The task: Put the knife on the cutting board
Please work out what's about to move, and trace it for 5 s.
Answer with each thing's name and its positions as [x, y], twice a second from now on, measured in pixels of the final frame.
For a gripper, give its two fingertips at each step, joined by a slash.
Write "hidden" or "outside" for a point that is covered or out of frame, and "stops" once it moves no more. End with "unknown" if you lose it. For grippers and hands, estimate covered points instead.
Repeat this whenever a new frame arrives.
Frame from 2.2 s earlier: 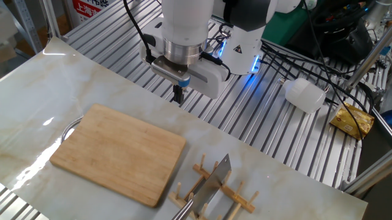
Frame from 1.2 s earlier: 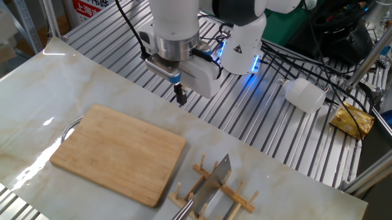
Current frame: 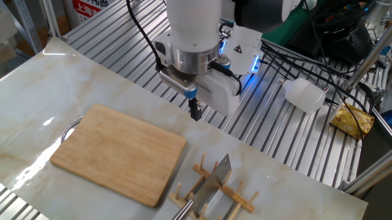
gripper: [196, 118]/[196, 118] [196, 119]/[196, 119] [197, 119]/[197, 119] [198, 127]/[198, 127] [200, 140]/[200, 140] [200, 155]/[200, 155] [205, 166]/[205, 166] [207, 169]/[207, 169] stops

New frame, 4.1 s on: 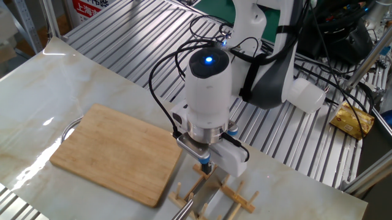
gripper: [207, 172]/[207, 172] [207, 172]/[207, 172] [208, 170]/[208, 170] [208, 176]/[208, 176] [206, 178]/[206, 178] [206, 179]/[206, 179] [206, 179]/[206, 179] [206, 179]/[206, 179] [195, 178]/[217, 198] [195, 185]/[218, 205] [196, 187]/[219, 207]

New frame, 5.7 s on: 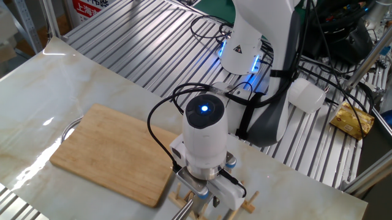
steel cleaver knife: [204, 191] [205, 194] [206, 194] [205, 191] [202, 185] [193, 174] [181, 170] [171, 170] [165, 171] [158, 173] [156, 170]
gripper: [195, 187]/[219, 207] [195, 187]/[219, 207] [207, 197]/[207, 197] [209, 192]/[209, 192] [208, 185]/[208, 185] [205, 174]/[205, 174] [191, 164]/[191, 164] [176, 164]/[176, 164] [166, 166]/[167, 166] stops

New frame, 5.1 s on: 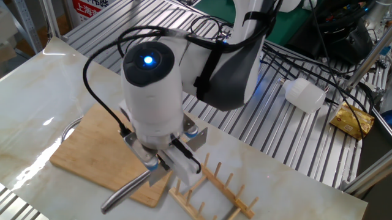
steel cleaver knife: [156, 169] [147, 161] [129, 153] [130, 157] [133, 161] [136, 167] [137, 169] [138, 170] [137, 170] [135, 169] [134, 169]
gripper: [166, 166]/[166, 166] [152, 156]/[153, 156] [134, 148]/[135, 148] [135, 153]/[135, 153] [142, 162]/[142, 163] [144, 165]/[144, 165] [144, 167]/[144, 167] stops

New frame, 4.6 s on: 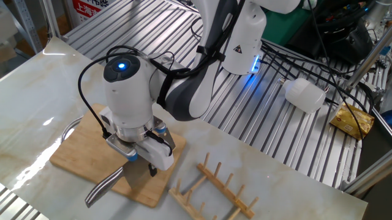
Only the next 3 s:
gripper: [144, 167]/[144, 167] [133, 160]/[155, 175] [129, 157]/[150, 173] [128, 156]/[150, 172] [127, 154]/[149, 170] [127, 141]/[150, 158] [127, 134]/[151, 152]

